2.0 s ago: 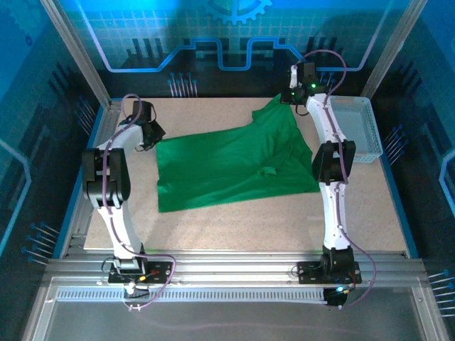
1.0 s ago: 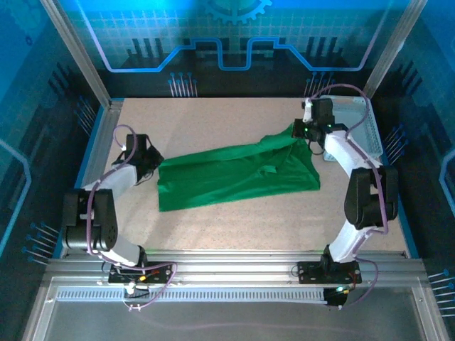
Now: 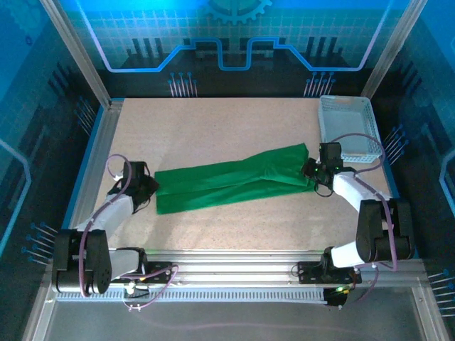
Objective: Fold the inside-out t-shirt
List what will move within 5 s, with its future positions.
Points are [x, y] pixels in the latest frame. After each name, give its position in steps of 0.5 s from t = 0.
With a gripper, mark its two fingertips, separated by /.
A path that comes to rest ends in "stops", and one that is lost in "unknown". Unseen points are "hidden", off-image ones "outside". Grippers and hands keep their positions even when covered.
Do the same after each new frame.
green t-shirt: [240, 179] [240, 179] [240, 180] [238, 181] [238, 181] [237, 181] [235, 180] [234, 180] [238, 179] [250, 177] [262, 175]
robot's left gripper: [147, 189]/[151, 184] [158, 164]/[167, 156] [166, 187]/[174, 180] [156, 181]/[168, 170] [167, 183]/[180, 172] [163, 185]/[175, 173] [160, 184]/[171, 172] [159, 184]/[171, 172] [161, 185]/[172, 173] [157, 183]/[172, 171] [179, 193]/[191, 187]
robot's right gripper: [306, 168]/[311, 171] [286, 144]/[299, 149] [282, 167]/[295, 173] [291, 160]/[306, 167] [292, 160]/[313, 166] [294, 167]/[313, 172] [292, 168]/[310, 172] [293, 169]/[301, 171] [302, 169]/[303, 169] [310, 162]/[311, 162] [319, 147]/[320, 147]

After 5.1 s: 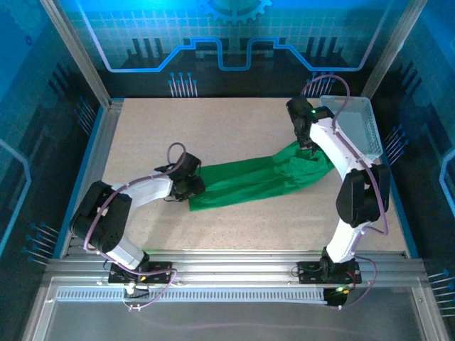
green t-shirt: [264, 175] [261, 176] [256, 177] [249, 180] [242, 182] [238, 184] [235, 184] [233, 184] [232, 184] [233, 185] [236, 187]
robot's left gripper: [188, 193]/[199, 188] [194, 190]/[205, 185] [188, 193]/[198, 189] [194, 194]/[202, 191] [196, 195]/[201, 192] [196, 195]/[201, 193] [195, 195]/[200, 193] [193, 197]/[199, 193] [183, 191]/[192, 186] [202, 179]/[212, 176] [220, 166]/[226, 164]
robot's right gripper: [320, 143]/[320, 142] [304, 138]/[305, 137] [276, 141]/[277, 141] [252, 150]/[253, 150] [231, 162]/[232, 161] [217, 167]/[218, 167] [209, 170]/[209, 170] [202, 172]/[208, 172] [222, 159]/[233, 158] [246, 162]/[256, 163] [261, 187]/[270, 189]

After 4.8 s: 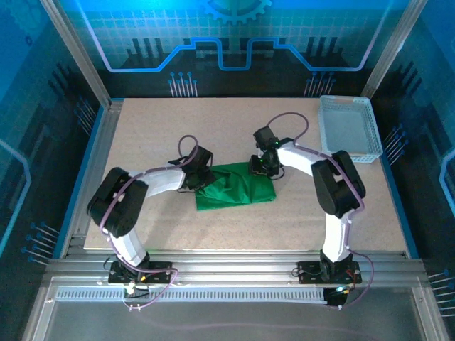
green t-shirt: [234, 185] [239, 189] [243, 191] [243, 192] [243, 191] [241, 191] [241, 190] [242, 191] [246, 193] stops
robot's left gripper: [202, 181]/[209, 178] [227, 153]/[238, 151] [228, 168]/[242, 175] [223, 173]/[232, 178] [209, 169]/[214, 170] [197, 167]/[207, 168] [197, 169]/[201, 169] [202, 166]/[203, 166] [203, 166]/[211, 164] [213, 168]/[217, 167] [217, 161]/[217, 161]
robot's right gripper: [252, 172]/[261, 173] [257, 200]/[268, 202] [257, 183]/[268, 184] [260, 186]/[272, 187] [260, 186]/[271, 188] [258, 187]/[270, 188] [261, 191]/[271, 192] [268, 194]/[269, 194] [272, 198]/[272, 198] stops

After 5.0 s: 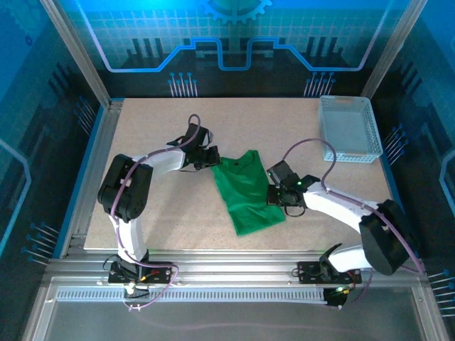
green t-shirt: [248, 193] [253, 192] [254, 192] [254, 192] [255, 192] [255, 191] [253, 191] [252, 190] [254, 189] [256, 180] [244, 146]
robot's left gripper: [217, 161]/[217, 161] [219, 159]/[223, 158] [211, 161]/[222, 157] [219, 171]/[230, 167] [220, 174]/[231, 170] [225, 174]/[235, 171] [228, 173]/[232, 171] [229, 172]/[229, 172] [249, 169]/[249, 168] [235, 164]/[236, 164] [221, 113]/[221, 113]
robot's right gripper: [274, 197]/[275, 197] [279, 206]/[282, 207] [272, 167]/[283, 170] [265, 163]/[276, 165] [271, 165]/[273, 166] [270, 164]/[271, 164] [267, 164]/[267, 165] [268, 166]/[268, 167] [265, 160]/[265, 160] [265, 159]/[266, 159] [264, 105]/[265, 105]

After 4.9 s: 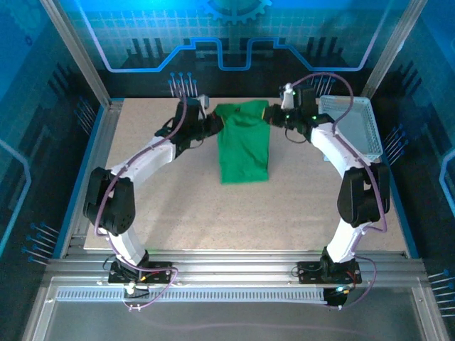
green t-shirt: [244, 141] [246, 167] [247, 174] [246, 171] [246, 170] [249, 171] [250, 171] [250, 171] [251, 171] [252, 169] [254, 167]
robot's left gripper: [222, 123]/[222, 123] [226, 163]/[226, 163] [226, 181]/[226, 181] [224, 170]/[225, 170] [212, 172]/[224, 169] [218, 183]/[228, 180] [216, 179]/[227, 177] [218, 154]/[231, 150] [229, 161]/[233, 159] [235, 149]/[235, 149] [237, 144]/[244, 142]
robot's right gripper: [264, 115]/[264, 115] [263, 144]/[264, 144] [266, 170]/[266, 170] [266, 163]/[266, 164] [265, 163]/[276, 166] [270, 173]/[274, 175] [273, 171]/[283, 175] [270, 152]/[281, 155] [271, 157]/[275, 158] [278, 157]/[278, 157] [283, 166]/[284, 167]

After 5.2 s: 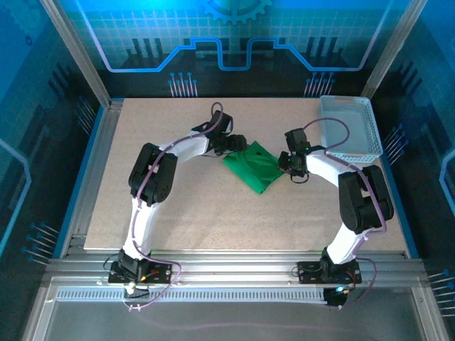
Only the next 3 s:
green t-shirt: [255, 166] [229, 156] [204, 145] [178, 135] [174, 134] [169, 132] [166, 131]
robot's left gripper: [229, 149]/[243, 146] [237, 159]/[258, 160] [238, 159]/[257, 161] [168, 137]/[185, 133] [147, 124]/[164, 119] [133, 128]/[157, 119] [140, 158]/[165, 155]
robot's right gripper: [283, 167]/[287, 168] [285, 165]/[299, 170] [299, 165]/[316, 173] [314, 166]/[333, 175] [319, 170]/[339, 179] [314, 159]/[339, 168] [299, 164]/[324, 164]

